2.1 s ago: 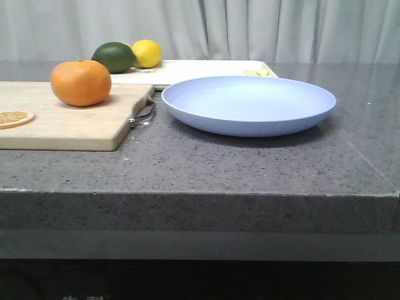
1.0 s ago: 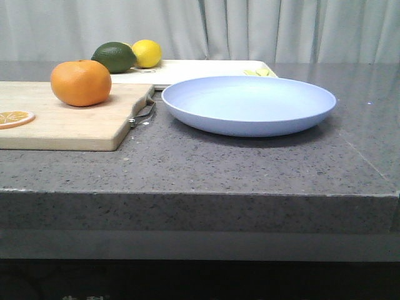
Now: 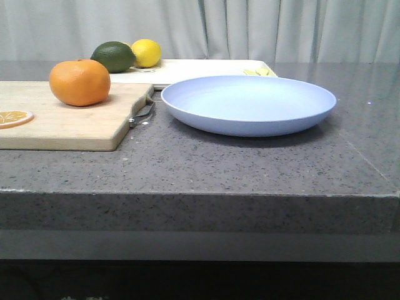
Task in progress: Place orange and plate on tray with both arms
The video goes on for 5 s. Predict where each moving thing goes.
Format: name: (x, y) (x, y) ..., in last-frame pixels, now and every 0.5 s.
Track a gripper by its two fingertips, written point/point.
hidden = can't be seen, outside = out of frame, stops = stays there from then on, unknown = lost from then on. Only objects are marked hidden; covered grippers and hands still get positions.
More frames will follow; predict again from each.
whole orange: (81, 83) (81, 83) (81, 83) (81, 83) (81, 83) (81, 83) (81, 83) (81, 82) (97, 69) (174, 33) (218, 72)
robot's left gripper: outside outside outside outside outside (61, 75)/(110, 73) (110, 119)/(153, 120) (116, 145)/(158, 147) (120, 135)/(155, 137) (228, 91)/(267, 92) (268, 132)/(308, 138)

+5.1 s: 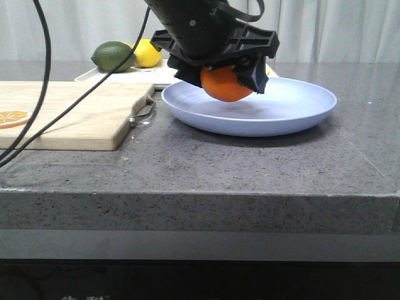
whole orange: (227, 80) (229, 91) (229, 91) (229, 91) (229, 91) (229, 91) (229, 91) (229, 91) (229, 91) (229, 91) (226, 91)
robot's left gripper: (268, 132)/(309, 138) (266, 131)/(312, 137) (267, 62)/(302, 64) (256, 82)/(256, 82) (109, 67)/(110, 67) outside outside stops
robot's right gripper: outside outside outside outside outside outside outside outside (392, 26)/outside (310, 84)/(340, 91) (320, 93)/(323, 93)

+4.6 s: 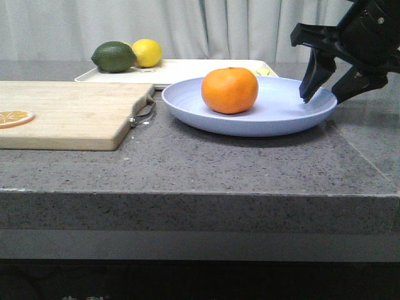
whole orange: (229, 91) (226, 91) (204, 61) (194, 56) (183, 52) (181, 54) (179, 57) stops
light blue plate: (249, 106) (245, 106) (225, 71) (210, 67) (194, 63) (193, 65) (192, 67) stops
robot's right gripper: (310, 87)/(338, 94) (320, 93)/(323, 94) (299, 53)/(303, 54) (254, 39)/(256, 40) (248, 65)/(250, 67) (245, 58)/(251, 62) (261, 19)/(272, 26) outside outside outside outside

